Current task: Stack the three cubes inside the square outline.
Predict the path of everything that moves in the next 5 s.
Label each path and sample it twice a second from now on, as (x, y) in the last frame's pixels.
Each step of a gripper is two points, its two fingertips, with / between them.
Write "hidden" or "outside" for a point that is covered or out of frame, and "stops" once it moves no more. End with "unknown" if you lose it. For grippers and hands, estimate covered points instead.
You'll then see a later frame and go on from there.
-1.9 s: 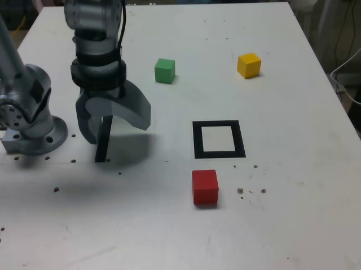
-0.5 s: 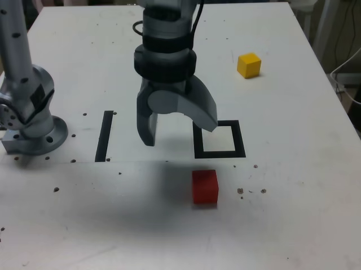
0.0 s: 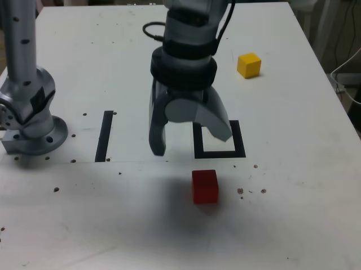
red cube: (205, 187) (205, 187) (205, 187) (205, 187) (204, 186) (206, 185) (209, 154) (211, 127) (218, 124) (216, 128) (214, 130)
gripper: (220, 150)/(163, 145) (225, 176)/(168, 173) (229, 190)/(181, 188) (215, 191)/(181, 190) (217, 190)/(190, 190) (220, 191)/(198, 191) (220, 154)/(198, 153) (219, 133)/(201, 131) (223, 127)/(211, 126) (220, 132)/(208, 130) (218, 135)/(206, 133)

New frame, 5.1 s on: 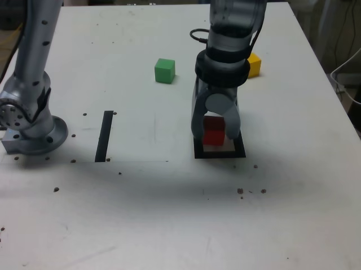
gripper: (219, 135)/(206, 133) (238, 138)/(209, 134) (254, 137)/(205, 131) (254, 129)/(205, 124) (249, 112)/(201, 109) (254, 66)/(209, 66) (262, 53)/(222, 55) (266, 54)/(231, 59) (263, 69)/(233, 72) (256, 73)/(239, 75) (254, 76)/(245, 78)

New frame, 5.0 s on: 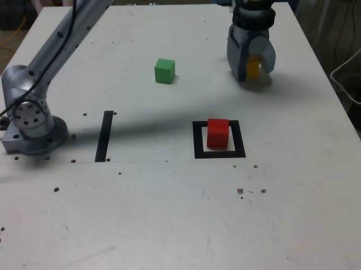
yellow cube: (249, 66) (234, 68) (219, 70) (214, 90) (216, 109) (218, 116) stops
gripper: (254, 76)/(245, 78) (247, 67)/(239, 67) (222, 85)/(212, 84) (218, 105)/(208, 105) (219, 123)/(209, 122) (221, 130)/(211, 129) (231, 130)/(211, 128) (250, 131)/(210, 128) (252, 130)/(201, 124) (238, 107)/(185, 100) (212, 75)/(165, 67)

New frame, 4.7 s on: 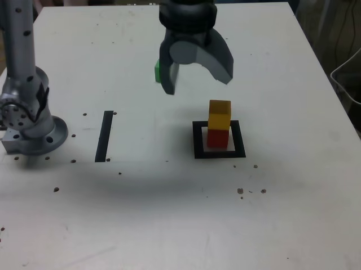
green cube: (165, 71) (165, 71) (165, 71) (165, 71) (165, 71) (165, 71) (165, 71) (162, 74) (174, 69) (185, 65) (196, 64)
gripper: (227, 94)/(176, 87) (204, 65)/(160, 57) (185, 69)/(144, 59) (185, 69)/(146, 60) (182, 77)/(148, 69) (176, 79)/(156, 74) (166, 77)/(158, 75) (163, 78)/(156, 77) (177, 71)/(169, 70) (188, 77)/(179, 76) (197, 67)/(189, 66)

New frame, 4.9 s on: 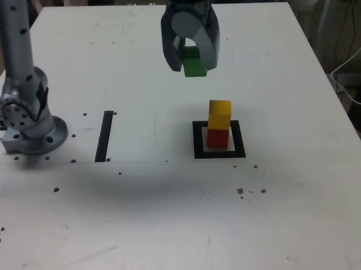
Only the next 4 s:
green cube: (194, 61) (203, 74) (212, 85) (217, 91) (214, 94) stops
gripper: (197, 67)/(188, 66) (213, 77)/(204, 76) (214, 90)/(205, 89) (221, 98)/(209, 95) (234, 105)/(205, 98) (236, 106)/(205, 99) (252, 96)/(198, 86) (220, 86)/(164, 77) (170, 102)/(117, 90)

